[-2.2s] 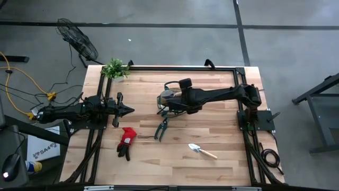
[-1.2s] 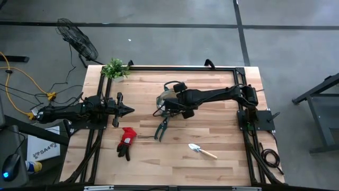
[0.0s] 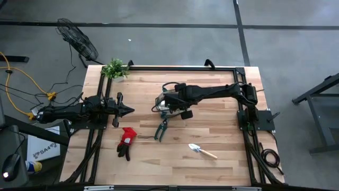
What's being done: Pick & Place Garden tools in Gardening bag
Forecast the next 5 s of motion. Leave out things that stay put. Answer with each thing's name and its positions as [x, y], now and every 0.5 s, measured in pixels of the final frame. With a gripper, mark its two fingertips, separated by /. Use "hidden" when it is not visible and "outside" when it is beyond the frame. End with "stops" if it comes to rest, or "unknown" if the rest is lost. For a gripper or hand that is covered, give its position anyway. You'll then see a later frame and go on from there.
robot's right gripper: [181, 103]/[181, 101] [181, 102]/[181, 100] [182, 102]/[181, 99] [179, 105]/[179, 102] [179, 104]/[179, 101] [179, 103]/[179, 99] [184, 105]/[183, 100] [201, 122]/[202, 117] [208, 141]/[210, 136] [213, 156]/[216, 149] [214, 157]/[217, 150]

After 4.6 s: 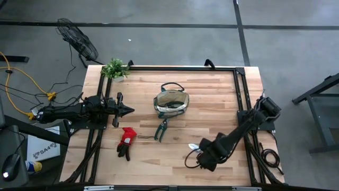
robot's right gripper: [213, 157]/[217, 149] [214, 158]/[217, 151] [206, 160]/[209, 153] [203, 157]/[204, 149] [202, 154]/[203, 149] [201, 151]/[201, 149] [195, 145]/[196, 143] [189, 131]/[189, 129] [185, 121]/[185, 119] [180, 113]/[180, 111] [178, 106]/[178, 104]

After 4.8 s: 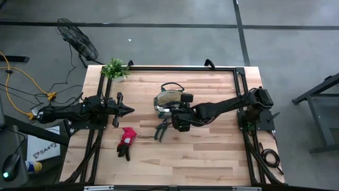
robot's right gripper: [178, 110]/[178, 108] [179, 101]/[179, 100] [178, 99]/[178, 97] [174, 99]/[174, 97] [173, 100]/[172, 98] [173, 101]/[172, 99] [172, 102]/[172, 100] [172, 104]/[172, 102] [172, 105]/[172, 103] [172, 105]/[172, 102] [171, 103]/[171, 100]

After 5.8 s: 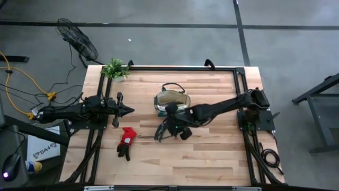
robot's right gripper: [172, 124]/[168, 118] [165, 136]/[161, 130] [159, 136]/[155, 131] [170, 141]/[170, 134] [192, 119]/[194, 113] [202, 115]/[203, 110] [205, 112]/[206, 106] [208, 115]/[208, 109] [211, 117]/[211, 111] stops

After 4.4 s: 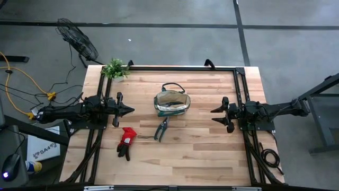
robot's left gripper: [134, 110]/[134, 110] [134, 110]/[134, 110] [134, 110]/[134, 110] [134, 110]/[134, 110] [134, 107]/[134, 107] [134, 108]/[134, 108] [138, 103]/[139, 105] [143, 115]/[145, 117] [147, 124]/[148, 126] [151, 131]/[153, 134] [151, 138]/[156, 143]

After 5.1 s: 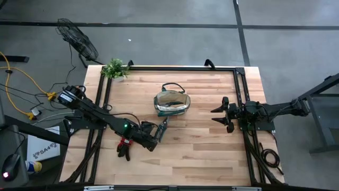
robot's left gripper: [151, 139]/[156, 143] [150, 137]/[156, 141] [151, 137]/[157, 141] [149, 136]/[155, 140] [153, 131]/[159, 135] [156, 131]/[161, 135] [155, 131]/[159, 134] [155, 132]/[157, 134] [155, 134]/[156, 135] [157, 137]/[158, 138] [156, 130]/[157, 132]

